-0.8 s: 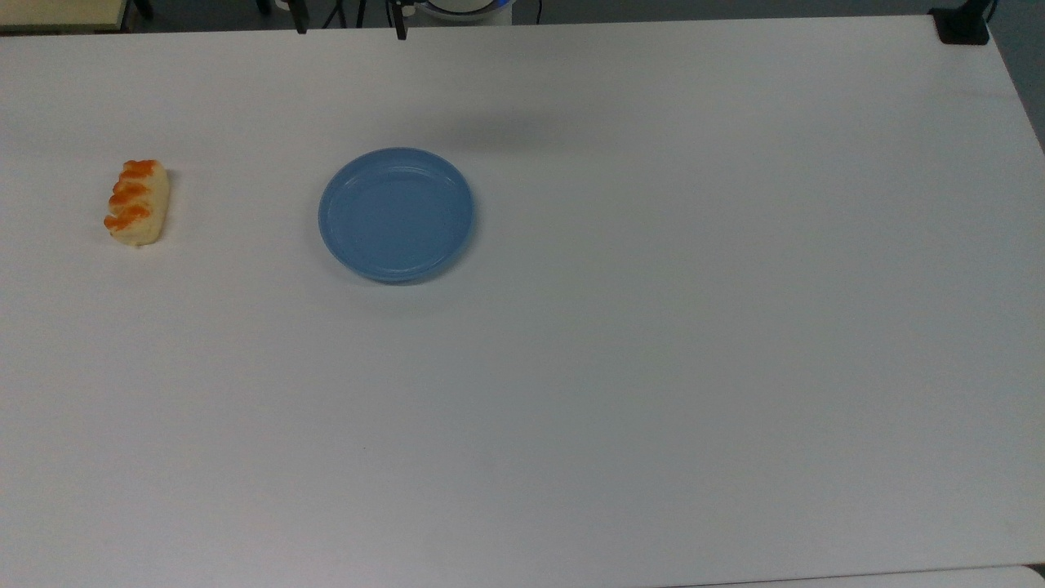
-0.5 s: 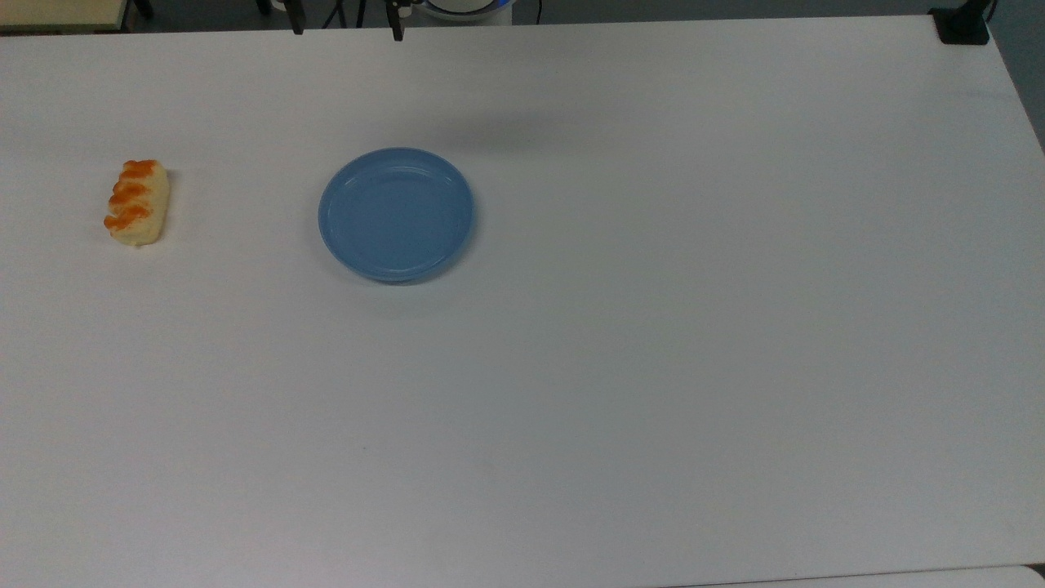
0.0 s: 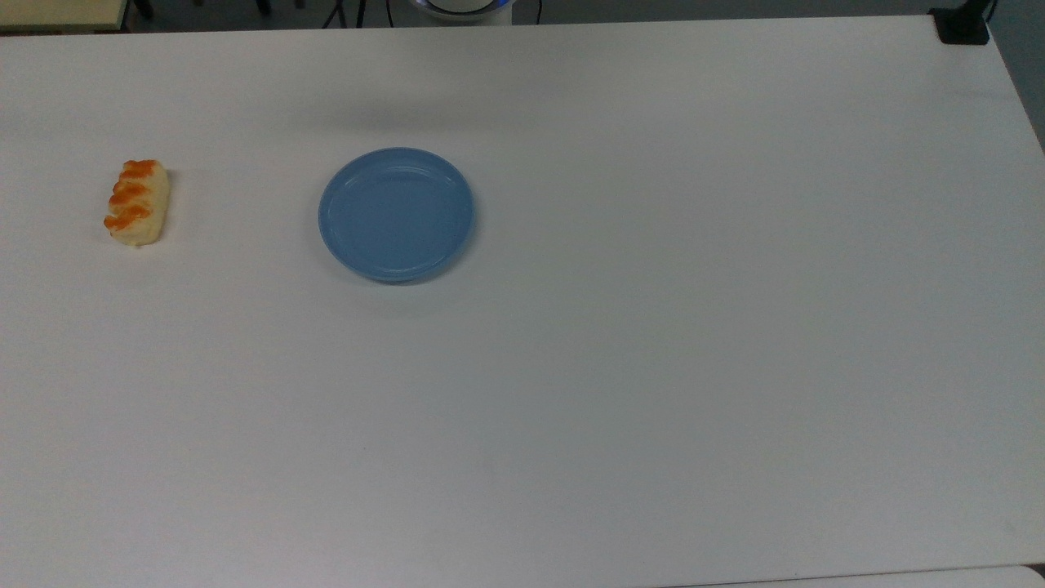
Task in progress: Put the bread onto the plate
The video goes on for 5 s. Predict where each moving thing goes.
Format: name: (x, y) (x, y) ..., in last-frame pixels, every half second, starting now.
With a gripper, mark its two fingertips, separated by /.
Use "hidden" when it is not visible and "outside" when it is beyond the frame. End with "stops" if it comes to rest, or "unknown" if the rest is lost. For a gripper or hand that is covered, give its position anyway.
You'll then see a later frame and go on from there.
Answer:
toasted bread roll: (139, 203) (139, 203) (139, 203) (139, 203) (140, 203) (160, 199) (300, 195) (376, 199) (390, 207) stops
gripper: outside/(295, 2) (79, 54)/(167, 64) (55, 136)/(131, 144) (97, 184)/(164, 193) (120, 194)/(161, 197) (134, 188)/(161, 190) (293, 180)/(323, 181) (364, 182)/(392, 183) (365, 199)/(405, 201) (337, 191)/(406, 199) (245, 65)/(322, 90)

